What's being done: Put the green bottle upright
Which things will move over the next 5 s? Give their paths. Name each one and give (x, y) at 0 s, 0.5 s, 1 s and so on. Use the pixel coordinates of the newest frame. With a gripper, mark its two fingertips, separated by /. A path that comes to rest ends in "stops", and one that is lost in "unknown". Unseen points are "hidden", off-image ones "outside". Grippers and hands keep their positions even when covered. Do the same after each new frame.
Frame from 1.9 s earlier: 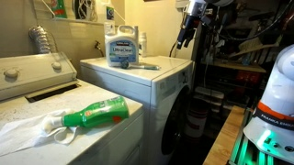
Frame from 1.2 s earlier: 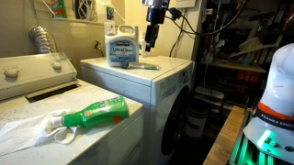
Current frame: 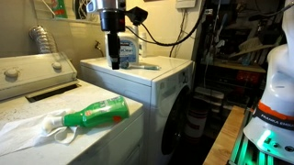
green spray bottle: (90, 115) (90, 115) (90, 115) (90, 115) (90, 115) (90, 115) (89, 114) (89, 113) (89, 113) (89, 110) (89, 106)
gripper: (117, 63)/(116, 69) (103, 82)/(102, 92) (94, 89)/(93, 100) (88, 103)/(85, 116) (76, 109)/(71, 125) (73, 113)/(70, 126) (72, 114)/(70, 123) (72, 114)/(70, 123) (72, 117)/(71, 131) (71, 118)/(70, 127) (71, 116)/(71, 117)

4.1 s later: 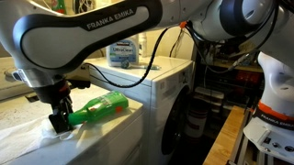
green spray bottle: (89, 113) (89, 109) (89, 105) (77, 92) (63, 77) (57, 68) (72, 67) (89, 68) (93, 66) (96, 65) (100, 66)
white paper towel: (34, 137) (36, 136) (37, 136) (39, 135) stops
gripper: (72, 117)/(71, 131) (71, 118)/(70, 125) (71, 116)/(71, 118) (62, 105)/(62, 106) (37, 83)/(37, 83) (20, 64)/(20, 64) (45, 56)/(45, 56) (60, 57)/(60, 57) (56, 63)/(56, 63) (63, 51)/(63, 51) (79, 41)/(79, 41)

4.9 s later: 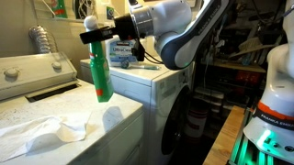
green spray bottle: (99, 64) (102, 71) (106, 77) (108, 82) (109, 82) (107, 84) stops
gripper: (76, 42)/(76, 42) (84, 49)/(84, 49) (89, 61)/(88, 61) (90, 60)/(88, 61) (94, 60)/(92, 61) (95, 68)/(94, 70) (98, 78)/(98, 81) (103, 75)/(101, 81) (109, 74)/(106, 82) (115, 78)/(112, 87) (125, 76)/(119, 87)

